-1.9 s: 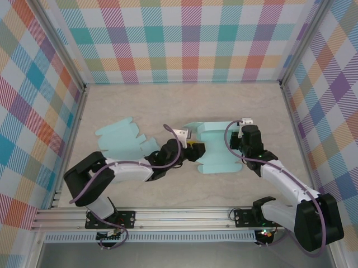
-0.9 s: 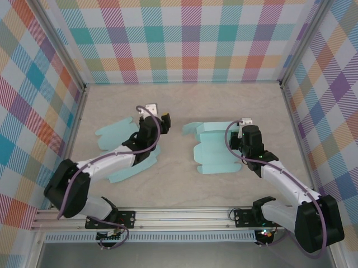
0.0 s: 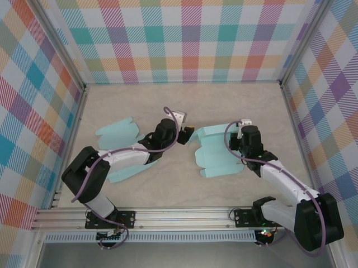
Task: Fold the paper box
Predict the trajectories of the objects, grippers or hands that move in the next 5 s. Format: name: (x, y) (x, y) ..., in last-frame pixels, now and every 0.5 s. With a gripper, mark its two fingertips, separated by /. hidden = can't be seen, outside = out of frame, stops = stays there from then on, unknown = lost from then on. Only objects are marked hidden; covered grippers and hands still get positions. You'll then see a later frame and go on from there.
light blue paper box: (219, 149) (219, 149) (219, 149) (218, 148) (217, 147) (214, 144) (209, 140) (203, 140) (203, 144) (205, 145) (202, 142)
robot's left gripper: (182, 123)/(192, 127) (183, 133)/(192, 136) (190, 137)/(199, 142) (196, 135)/(205, 143) (198, 131)/(205, 137) (199, 127)/(203, 129) (196, 119)/(197, 120) (182, 122)/(186, 121) (179, 124)/(193, 126) (179, 126)/(193, 130) (186, 126)/(191, 128)
robot's right gripper: (233, 134)/(234, 134) (233, 134)/(234, 134) (233, 135)/(234, 135) (233, 135)/(234, 135) (233, 135)/(234, 135) (231, 135)/(232, 135) (227, 133)/(228, 133) (219, 135)/(220, 135) (222, 135)/(223, 135) stops

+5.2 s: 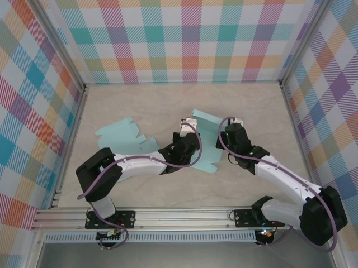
light blue paper box: (201, 141) (202, 145) (204, 146) (204, 146) (203, 147) (202, 149) (201, 152) (198, 155) (195, 159) (191, 156) (190, 151)
robot's left gripper: (187, 124)/(187, 124) (181, 126)/(193, 128) (186, 121)/(192, 122) (184, 124)/(186, 125) (180, 128)/(183, 128) (172, 125)/(188, 123) (172, 129)/(187, 131) (174, 138)/(182, 140) (173, 143)/(181, 144) (177, 143)/(177, 143) (176, 139)/(176, 139)
robot's right gripper: (222, 134)/(223, 135) (222, 137)/(223, 137) (221, 137)/(222, 138) (220, 135)/(221, 135) (215, 131)/(216, 131) (224, 135)/(225, 136) (220, 142)/(221, 142) (215, 147)/(216, 147) (211, 153)/(212, 153) (207, 151)/(209, 151) (208, 142)/(216, 144)

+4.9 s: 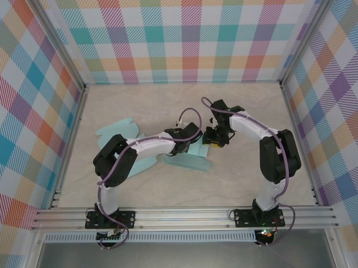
light blue paper box: (189, 153) (193, 145) (191, 143) (190, 141) (188, 141) (187, 140) (185, 140) (192, 142) (199, 143) stops
robot's left gripper: (175, 140)/(176, 140) (179, 136)/(179, 136) (172, 132)/(172, 132) (175, 132)/(175, 132) (173, 131)/(182, 137) (174, 120)/(187, 126) (162, 113)/(177, 119) (152, 112)/(167, 117) (145, 111)/(161, 114) (143, 110)/(158, 114) (144, 113)/(160, 116)
robot's right gripper: (205, 144)/(212, 146) (218, 138)/(226, 140) (218, 141)/(228, 143) (220, 138)/(230, 141) (217, 138)/(229, 142) (208, 141)/(220, 145) (201, 140)/(211, 143) (204, 145)/(210, 146) (214, 147)/(215, 147) (215, 147)/(216, 147) (209, 147)/(219, 147)

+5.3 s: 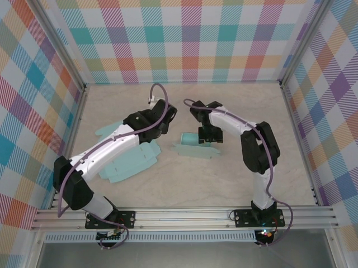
light blue paper box: (196, 145) (196, 145) (196, 145) (197, 145) (195, 141) (192, 139) (190, 138) (191, 138) (191, 138) (191, 138) (195, 136)
robot's left gripper: (144, 117)/(161, 120) (140, 150)/(152, 150) (168, 167)/(177, 169) (177, 159)/(185, 160) (169, 148)/(177, 148) (172, 129)/(179, 129) (154, 120)/(167, 117) (141, 137)/(157, 138) (155, 142)/(171, 150) (167, 137)/(174, 141) (178, 137)/(178, 137)
robot's right gripper: (206, 143)/(217, 142) (207, 121)/(218, 123) (203, 122)/(214, 123) (209, 134)/(218, 135) (209, 144)/(217, 146) (201, 153)/(209, 156) (211, 138)/(230, 142) (227, 131)/(247, 135) stops

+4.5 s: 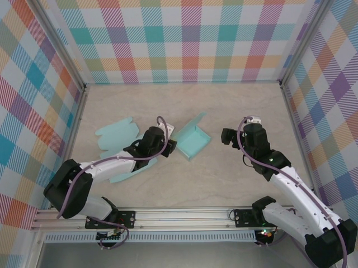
light blue paper box: (191, 138) (195, 136) (202, 150) (200, 150) (200, 148) (200, 146) (199, 143) (199, 141) (199, 137) (199, 133) (199, 128)
robot's left gripper: (167, 137)/(174, 141) (178, 137)/(178, 137) (184, 142)/(184, 142) (183, 142)/(183, 142) (184, 141)/(184, 141) (184, 140)/(184, 140) (184, 136)/(184, 137) (183, 134)/(184, 138) (177, 128)/(180, 132) (180, 125)/(180, 125) (182, 124)/(182, 124)
robot's right gripper: (226, 131)/(247, 134) (227, 132)/(248, 134) (220, 140)/(238, 137) (216, 140)/(232, 138) (213, 137)/(227, 134) (213, 135)/(221, 133) (216, 134)/(220, 133) (219, 132)/(219, 132) (217, 133)/(217, 133) (214, 134)/(214, 134) (214, 123)/(214, 123)

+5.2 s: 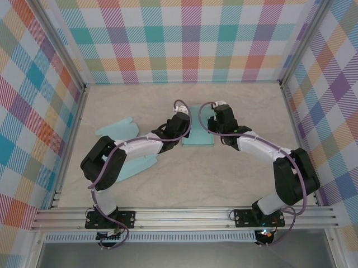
light blue paper box: (199, 126) (198, 126) (198, 131) (197, 135) (196, 137) stops
robot's left gripper: (183, 121)/(183, 121) (182, 122)/(183, 122) (182, 126)/(183, 126) (177, 138)/(182, 138) (166, 140)/(184, 141) (160, 142)/(180, 143) (149, 137)/(170, 135) (155, 126)/(176, 125) (161, 127)/(181, 126) (165, 134)/(184, 133) (163, 140)/(182, 139)
robot's right gripper: (213, 119)/(213, 119) (211, 120)/(211, 120) (211, 126)/(211, 126) (211, 140)/(211, 140) (211, 139)/(212, 139) (208, 140)/(217, 139) (212, 136)/(232, 137) (210, 131)/(231, 132) (207, 131)/(226, 132) (208, 137)/(227, 139) (207, 141)/(225, 144)

